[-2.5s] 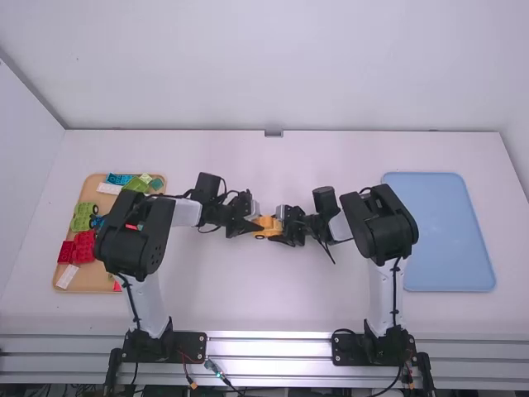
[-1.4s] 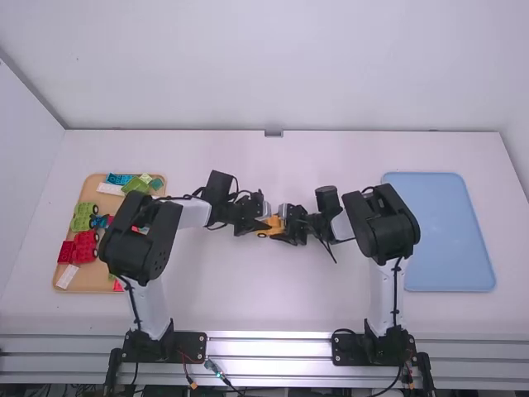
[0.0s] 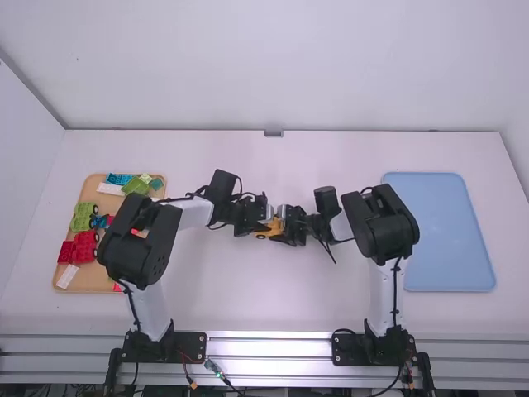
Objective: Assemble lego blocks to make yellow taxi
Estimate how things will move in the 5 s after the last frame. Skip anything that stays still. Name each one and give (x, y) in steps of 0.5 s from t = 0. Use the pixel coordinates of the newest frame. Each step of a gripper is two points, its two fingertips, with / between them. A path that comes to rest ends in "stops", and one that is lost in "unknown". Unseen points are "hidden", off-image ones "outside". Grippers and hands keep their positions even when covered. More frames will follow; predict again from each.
yellow lego roof block: (269, 222) (269, 222) (269, 222) (269, 222) (267, 220) (256, 217) (244, 214) (231, 214) (242, 214) (242, 207) (237, 200)
robot's left gripper: (270, 221)/(269, 230) (269, 222)/(269, 230) (268, 222)/(268, 230) (268, 220)/(268, 228) (267, 217)/(268, 226) (257, 220)/(257, 229) (245, 215)/(246, 223) (226, 215)/(228, 223) (237, 209)/(239, 217) (261, 218)/(261, 226) (251, 213)/(252, 221)

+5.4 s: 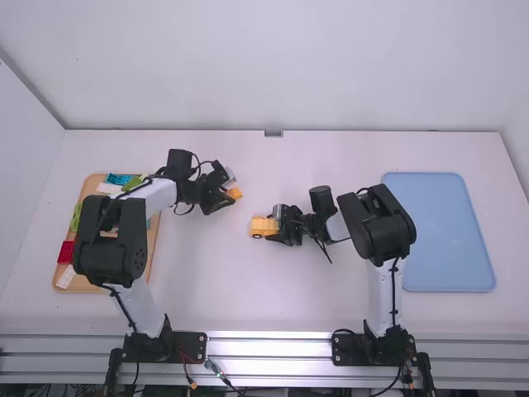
yellow lego roof block: (233, 194) (252, 209) (261, 219) (262, 220) (263, 221) stops
robot's left gripper: (231, 194)/(234, 201) (248, 207)/(249, 215) (262, 217)/(262, 226) (261, 216)/(261, 225) (264, 221)/(264, 229) (264, 221)/(264, 230) (265, 221)/(265, 229) (266, 222)/(266, 230) (266, 222)/(266, 230) (267, 220)/(267, 234) (263, 212)/(264, 241)

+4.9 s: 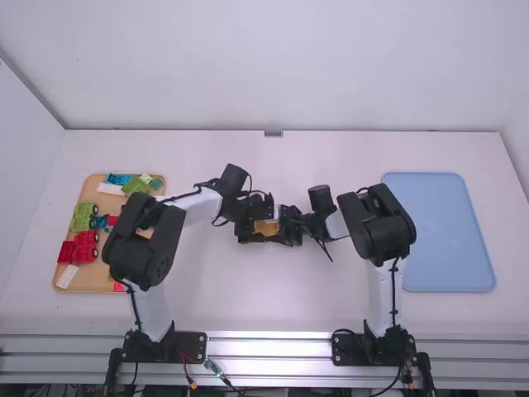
yellow toy car base with wheels: (266, 229) (265, 229) (290, 194) (393, 198) (420, 218) (420, 229) (420, 230) hidden hidden (420, 230) (420, 230)
yellow lego roof block: (265, 223) (264, 222) (289, 189) (395, 195) (422, 215) (424, 225) (424, 227) hidden hidden (424, 227) (424, 227)
robot's left gripper: (266, 213)/(266, 240) (232, 192)/(237, 221) (204, 168)/(218, 194) (183, 156)/(210, 171) (176, 158)/(204, 167) (177, 159)/(205, 168) (183, 143)/(217, 154) (167, 140)/(203, 148) (162, 186)/(188, 188) (171, 232)/(184, 233) (176, 238)/(178, 238)
robot's right gripper: (266, 238)/(267, 221) (265, 238)/(266, 221) (288, 207)/(295, 192) (387, 199)/(405, 194) (412, 225)/(432, 229) (400, 229)/(432, 236) (381, 183)/(419, 179) (361, 167)/(400, 156) (372, 182)/(402, 180) (374, 216)/(387, 216) (374, 232)/(376, 233)

